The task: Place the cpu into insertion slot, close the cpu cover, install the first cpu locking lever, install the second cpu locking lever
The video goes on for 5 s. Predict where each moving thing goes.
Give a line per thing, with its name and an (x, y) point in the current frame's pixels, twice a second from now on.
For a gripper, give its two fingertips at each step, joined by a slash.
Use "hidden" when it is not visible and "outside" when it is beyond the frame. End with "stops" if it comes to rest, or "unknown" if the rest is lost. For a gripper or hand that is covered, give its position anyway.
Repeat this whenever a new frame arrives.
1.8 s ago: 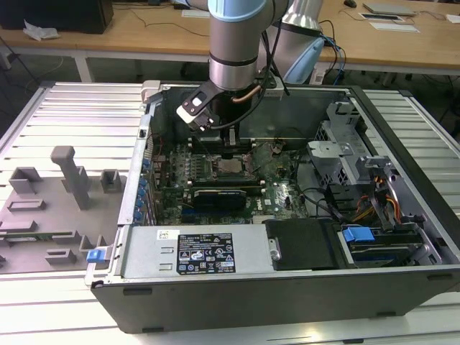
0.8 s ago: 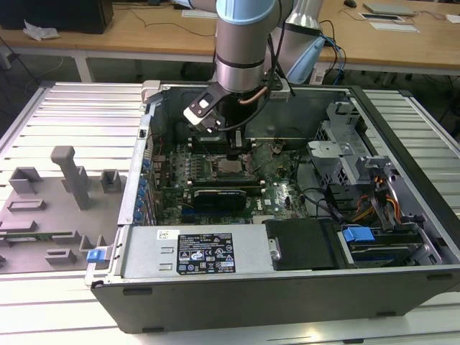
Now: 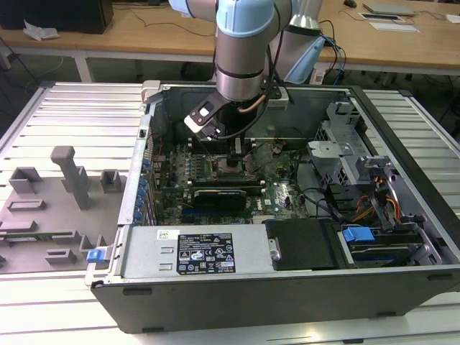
gripper: (232, 165)/(232, 165) (232, 166)/(232, 165) (232, 166)/(232, 166) (233, 158)/(233, 158) (234, 149)/(234, 148) (235, 144)/(235, 144) (235, 144)/(235, 144) (235, 144)/(235, 144) (235, 144)/(235, 143) (236, 144)/(236, 143) (241, 144)/(241, 143)

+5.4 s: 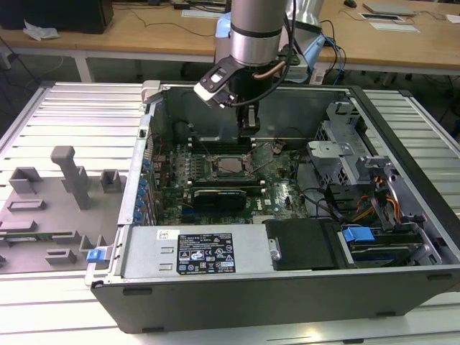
metal CPU socket cover: (260, 157) (260, 157) (260, 157) (260, 157) (260, 157) (260, 157) (260, 157) (260, 157) (255, 155) (252, 154) (248, 154)
gripper: (243, 144)/(243, 143) (250, 144)/(250, 143) (263, 143)/(263, 143) (275, 143)/(275, 143) (280, 145)/(280, 145) (281, 149)/(281, 149) (280, 152)/(280, 152) (276, 152)/(276, 152) (268, 152)/(268, 152) (266, 152)/(266, 152) (260, 152)/(260, 152)

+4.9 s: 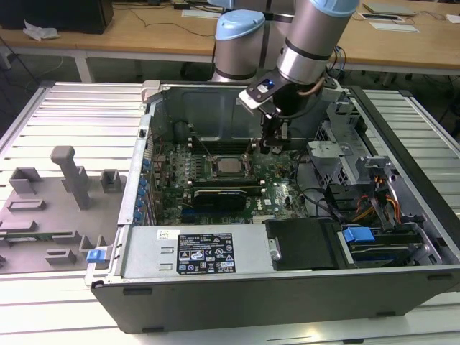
metal CPU socket cover: (249, 154) (243, 155) (237, 159) (231, 165) stops
gripper: (261, 152)/(261, 152) (253, 152)/(253, 152) (248, 152)/(248, 152) (247, 153)/(247, 152) (245, 153)/(245, 153) (239, 155)/(239, 155) (237, 156)/(237, 156) stops

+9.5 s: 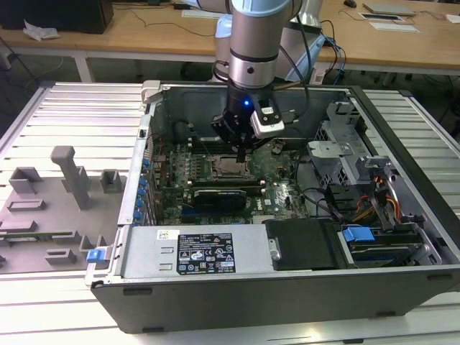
gripper: (242, 160)/(241, 160) (242, 159)/(242, 159) (243, 158)/(243, 158) (240, 160)/(239, 160) (231, 160)/(230, 160) stops

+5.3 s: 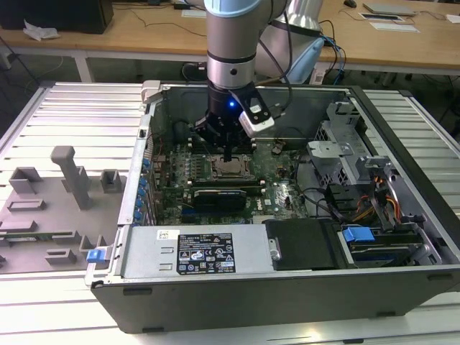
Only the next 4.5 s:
gripper: (227, 159)/(227, 159) (221, 159)/(221, 159) (217, 159)/(217, 159) (217, 156)/(217, 156) (217, 155)/(216, 155) (209, 155)/(209, 155) (204, 153)/(204, 153) (204, 150)/(203, 150) (199, 149)/(199, 149) (195, 144)/(195, 144)

